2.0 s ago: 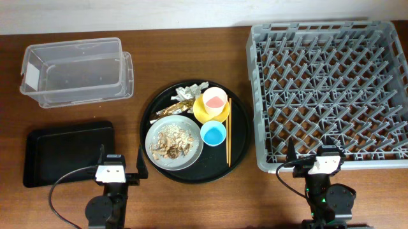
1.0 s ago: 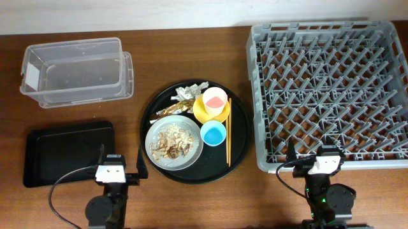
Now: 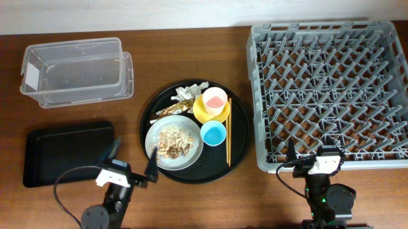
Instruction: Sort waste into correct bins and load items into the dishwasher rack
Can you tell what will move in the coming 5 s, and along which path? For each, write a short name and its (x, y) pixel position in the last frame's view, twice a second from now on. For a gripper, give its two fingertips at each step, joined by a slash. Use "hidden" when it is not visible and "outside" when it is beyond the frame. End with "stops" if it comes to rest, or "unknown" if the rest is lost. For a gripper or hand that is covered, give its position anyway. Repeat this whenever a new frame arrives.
gold foil wrapper: (172, 111) (172, 111) (172, 111) (172, 111) (172, 111) (172, 109) (169, 103) (166, 91) (100, 57) (98, 78) (98, 78)
robot's left gripper: (121, 137)/(156, 148) (129, 115)/(162, 131) (139, 80)/(171, 83) (149, 96)/(178, 104) (163, 102)/(180, 110) (171, 108)/(176, 110) (172, 103)/(172, 103) (167, 85)/(167, 85) (75, 47)/(75, 45) (93, 45)/(94, 31) (165, 74)/(177, 69)

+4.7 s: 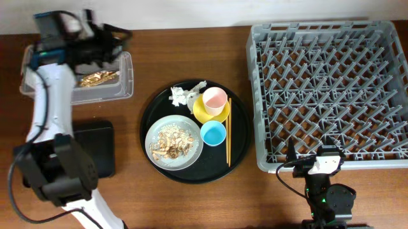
crumpled white tissue: (178, 96) (178, 96) (179, 97) (179, 98) (179, 98) (168, 82) (120, 66) (75, 82) stops
robot's left gripper: (130, 45)/(134, 34) (171, 75)/(186, 74) (165, 90)/(179, 86) (171, 93)/(184, 89) (170, 96)/(179, 92) (174, 79)/(174, 79) (91, 49)/(91, 49) (61, 63)/(81, 37) (148, 87)/(169, 79) (178, 96)/(192, 90) (179, 100)/(191, 93)

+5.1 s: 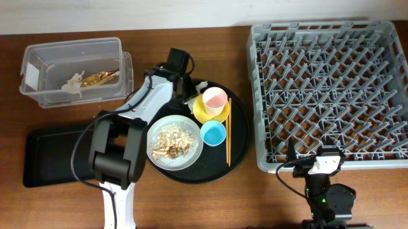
crumpled white tissue: (194, 95) (197, 95) (171, 78) (145, 60) (88, 78) stops
robot's left gripper: (182, 100)/(194, 94) (186, 100)/(194, 96) (186, 103)/(186, 103) (128, 57)/(128, 57) (63, 65)/(72, 48) (110, 71)/(123, 55) (106, 104)/(124, 88) (60, 132)/(78, 101) (49, 134)/(68, 103) stops
robot's right gripper: (292, 139)/(326, 137) (292, 139)/(326, 137) (292, 139)/(326, 137) (292, 139)/(326, 137) (292, 139)/(326, 137) (292, 139)/(326, 137) (292, 139)/(326, 137) (292, 139)/(326, 137) (268, 149)/(292, 137) (286, 144)/(302, 128) (266, 104)/(297, 95)

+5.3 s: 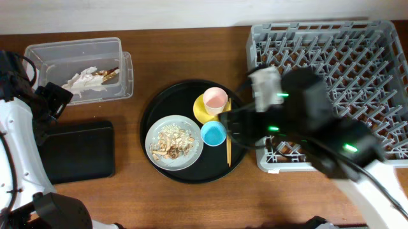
blue cup: (213, 134) (213, 134) (213, 134) (213, 134) (213, 134) (213, 134) (213, 134) (213, 134) (214, 135) hidden (326, 78)
robot's right gripper: (214, 118)/(245, 103) (176, 137)/(204, 125) (181, 133)/(205, 131) (193, 131)/(210, 131) (194, 130)/(208, 131) (195, 134)/(207, 134) (195, 136)/(207, 135) (198, 135)/(203, 135) (204, 137)/(204, 137) (273, 78)/(273, 78) (322, 70)/(322, 70)

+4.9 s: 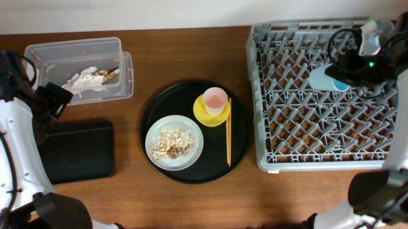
blue cup: (328, 78) (316, 79) (315, 90) (316, 96) (324, 105) (326, 114) stops
pink cup: (215, 101) (215, 101) (215, 101) (215, 101) (215, 101) (215, 101) (215, 101) (215, 101) hidden (334, 48) (322, 60)
robot's right gripper: (324, 70)/(325, 70) (327, 77)/(327, 77) (323, 85)/(323, 85) (333, 93)/(333, 95) (343, 97)/(345, 103) (354, 85)/(365, 94) (207, 86)/(229, 79) (197, 102)/(206, 98) (208, 92)/(208, 92) (318, 30)/(318, 30) (329, 56)/(329, 56)

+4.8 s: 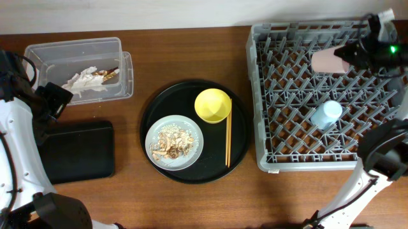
pink cup: (330, 60) (310, 59) (309, 69) (320, 78) (319, 81) (319, 84) stops
yellow bowl: (213, 106) (213, 106) (213, 106) (213, 106) (213, 106) (213, 106) (213, 106) (213, 106) (224, 90) (275, 68) (375, 54)
robot's right gripper: (335, 53)/(335, 53) (320, 56)/(320, 57) (317, 63)/(317, 63) (340, 76)/(343, 81) (319, 57)/(326, 62) (196, 80)/(216, 74) (192, 107)/(206, 105) (190, 108)/(203, 107) (196, 107)/(196, 107) (297, 32)/(297, 32) (381, 43)/(381, 43)

